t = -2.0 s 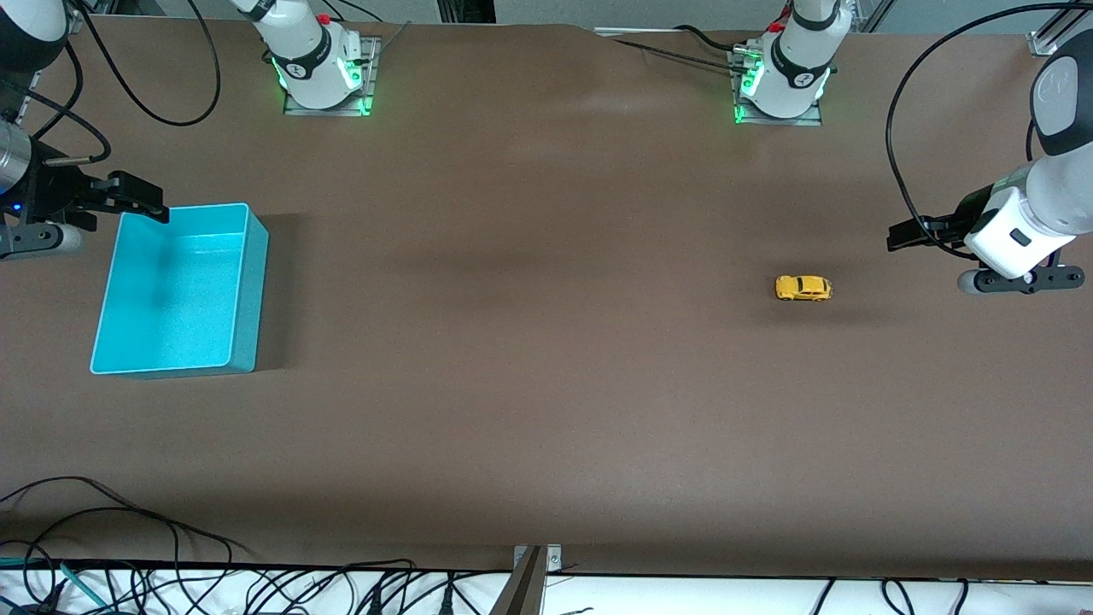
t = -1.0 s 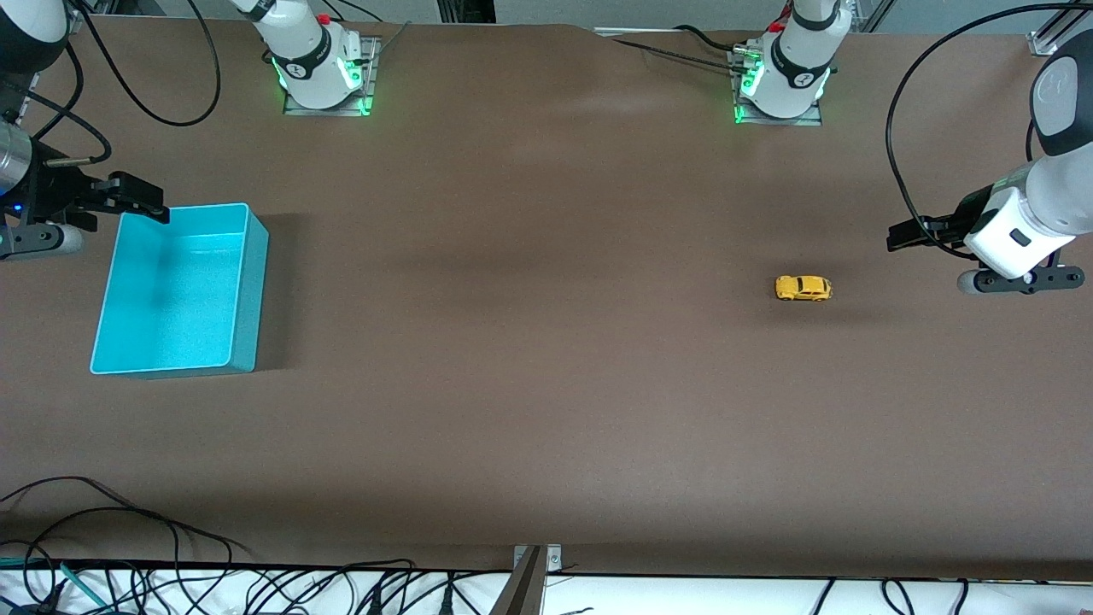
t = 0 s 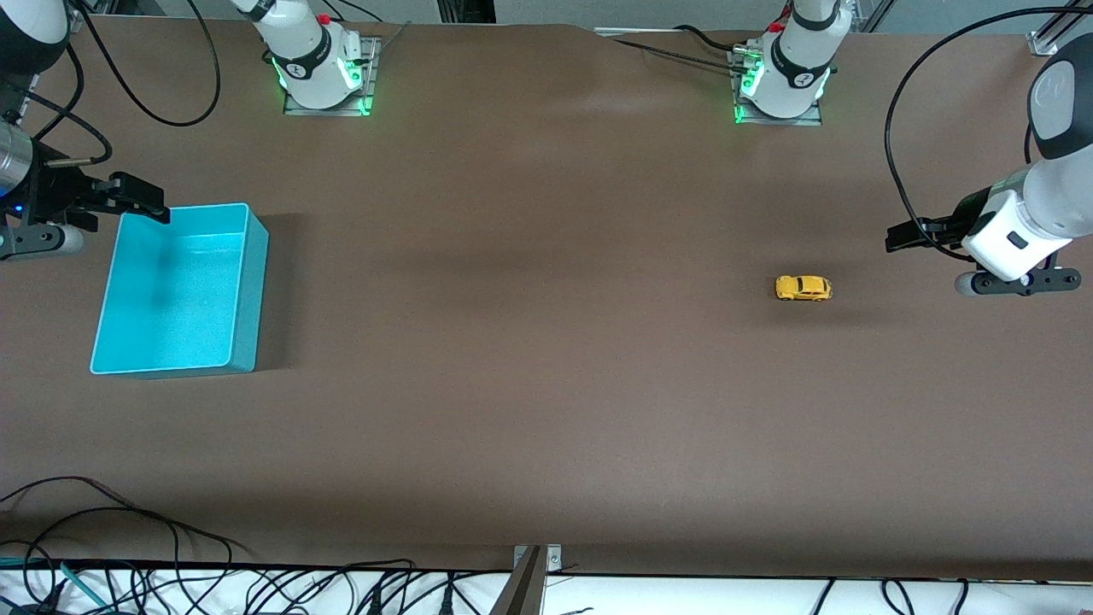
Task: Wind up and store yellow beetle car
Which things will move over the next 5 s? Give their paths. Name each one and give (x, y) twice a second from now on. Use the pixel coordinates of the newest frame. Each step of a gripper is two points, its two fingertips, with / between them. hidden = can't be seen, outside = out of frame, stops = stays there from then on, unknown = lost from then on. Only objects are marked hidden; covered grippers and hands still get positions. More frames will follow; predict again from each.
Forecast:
yellow toy beetle car: (803, 287) (803, 287) (803, 287) (803, 287) (803, 287) (803, 287) (801, 293) (772, 295) (741, 294) (769, 297) (801, 299)
robot's left gripper: (890, 245)/(948, 242) (871, 265)/(924, 248) (846, 305)/(876, 268) (840, 322)/(847, 278) (825, 319)/(825, 279) (810, 314)/(811, 275) (807, 305)/(808, 283) (779, 306)/(780, 285) (745, 303)/(745, 283) (765, 306)/(765, 286) (809, 309)/(808, 289)

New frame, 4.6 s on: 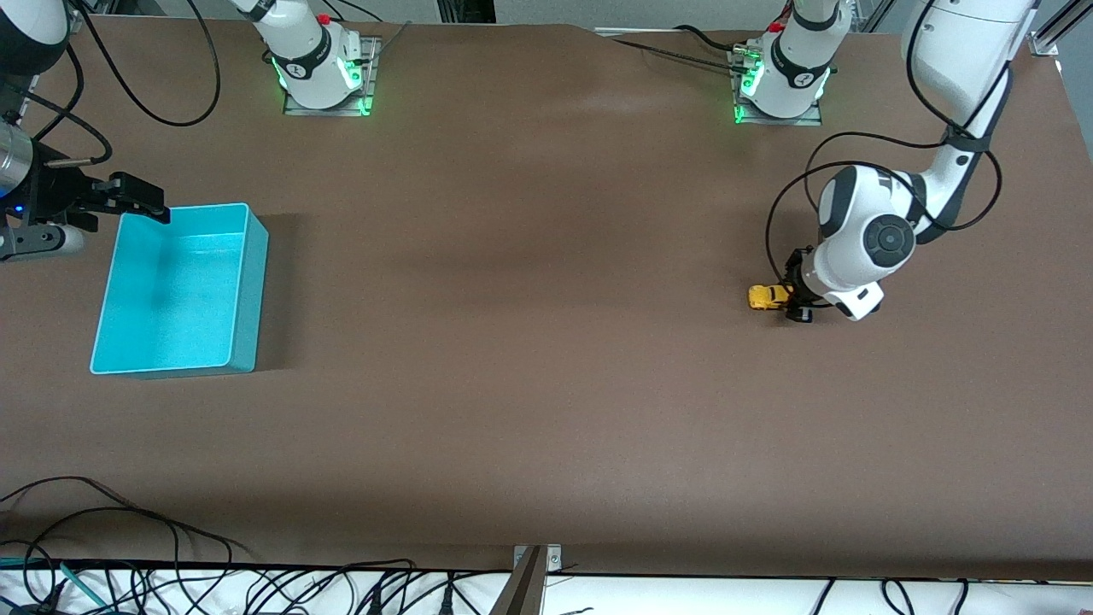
yellow toy beetle car: (775, 297) (808, 299) (823, 301) (825, 301) (784, 297) (636, 285) (426, 268) (325, 256) (302, 253) stops
robot's left gripper: (778, 307)/(778, 287) (814, 309)/(813, 289) (833, 311)/(832, 290) (834, 311)/(834, 291) (835, 332)/(833, 290) (836, 338)/(835, 296) (837, 340)/(845, 298) (854, 312)/(884, 279) (865, 288)/(912, 273) (876, 275)/(928, 264) (878, 265)/(933, 255)
robot's right gripper: (101, 223)/(166, 215) (101, 223)/(166, 215) (101, 223)/(166, 215) (101, 223)/(166, 215) (102, 223)/(167, 216) (114, 229)/(178, 218) (119, 232)/(183, 219) (136, 234)/(198, 219) (145, 234)/(207, 218) (195, 240)/(253, 219) (228, 248)/(274, 218)

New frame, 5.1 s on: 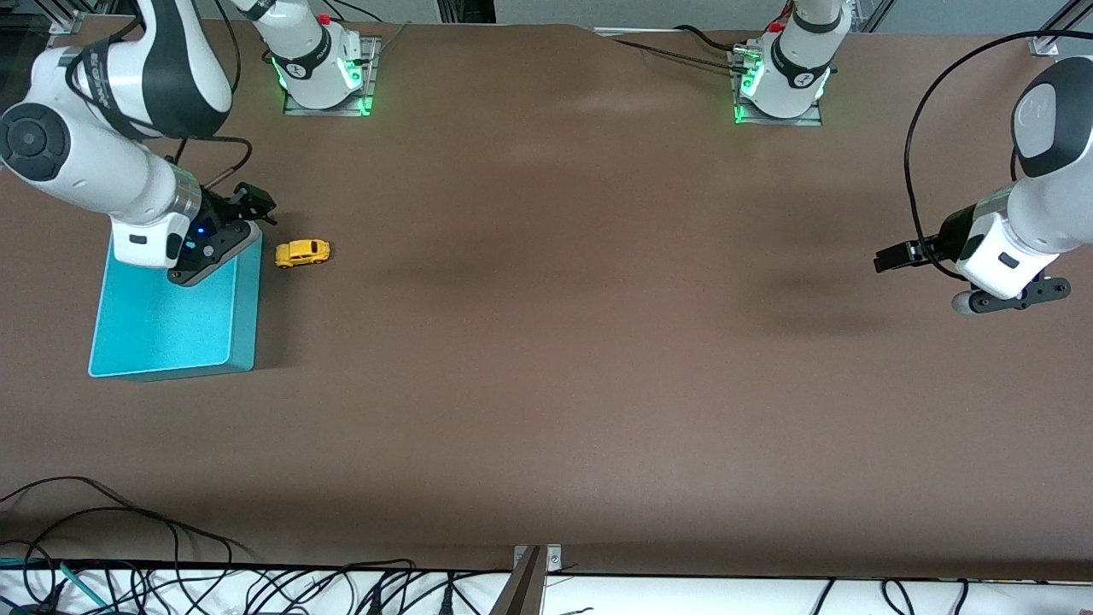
yellow toy beetle car: (302, 253) (302, 253) (302, 253) (302, 253) (302, 253) (302, 253) (302, 250) (296, 245) (274, 242) (246, 241) (217, 239)
robot's right gripper: (225, 252)/(269, 220) (244, 269)/(272, 227) (275, 276)/(293, 235) (287, 269)/(299, 229) (287, 257)/(295, 217) (298, 257)/(305, 218) (305, 259)/(309, 227) (302, 255)/(304, 235) (280, 243)/(283, 221) (270, 237)/(271, 214) (220, 250)/(220, 227)

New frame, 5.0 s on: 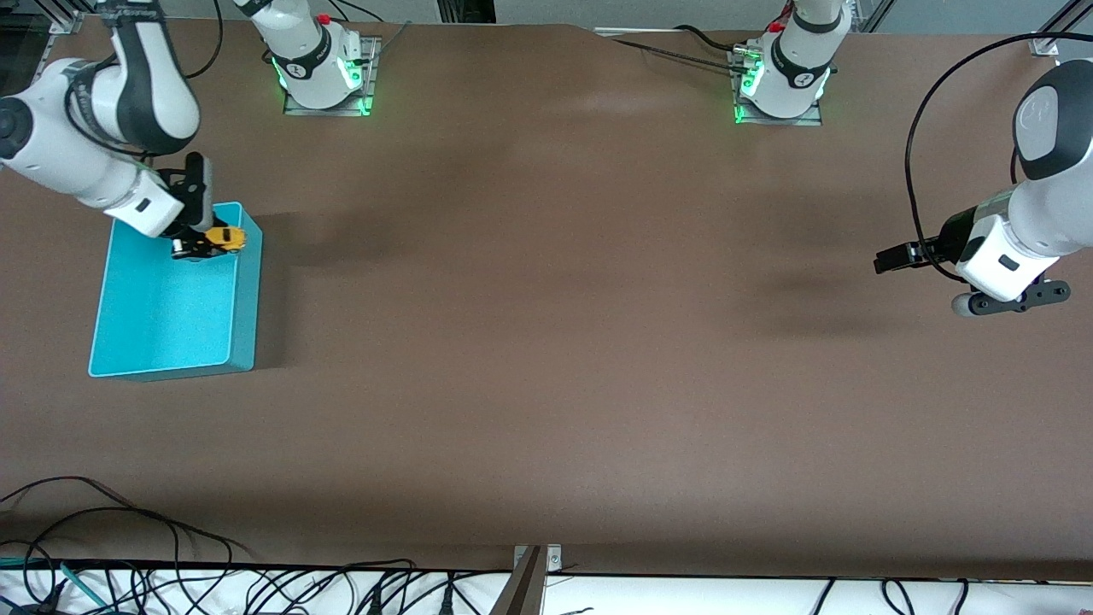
yellow toy beetle car: (217, 239) (171, 250) (171, 258) (183, 261) (190, 265) stops
robot's right gripper: (220, 250)/(220, 227) (179, 258)/(177, 236) (179, 266)/(177, 244) (189, 270)/(187, 249) (189, 278)/(186, 239) (169, 276)/(173, 232) (159, 267)/(176, 219) (157, 245)/(195, 202) (171, 215)/(226, 185) (192, 209)/(256, 192) (196, 216)/(261, 208)

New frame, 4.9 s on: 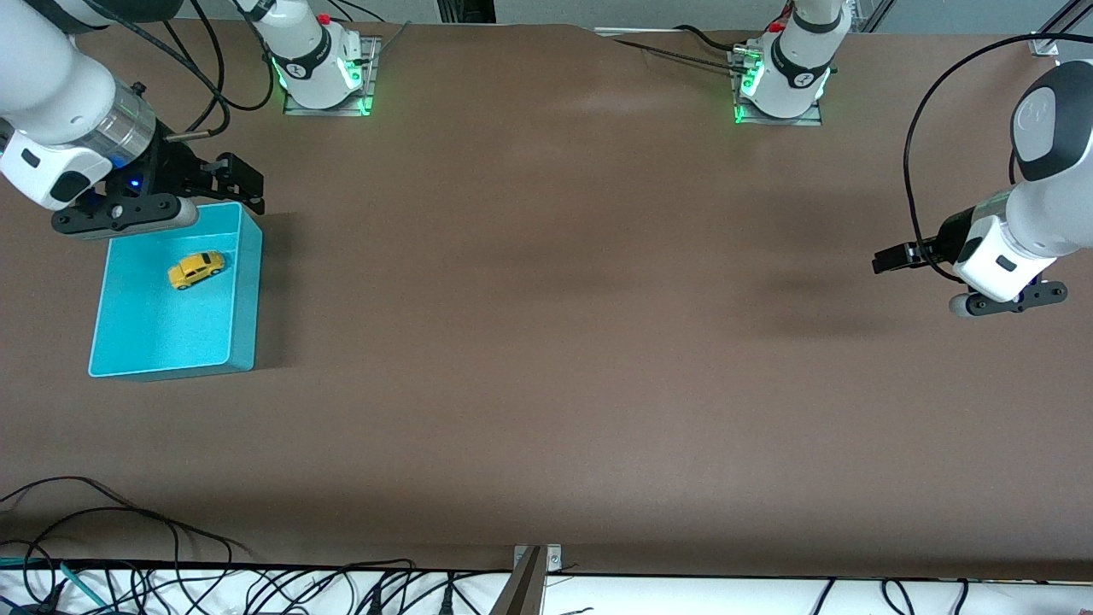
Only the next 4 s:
robot's right gripper: (194, 216)/(258, 207) (198, 215)/(263, 210) (193, 218)/(258, 213) (196, 217)/(261, 212) (169, 222)/(234, 211) stops

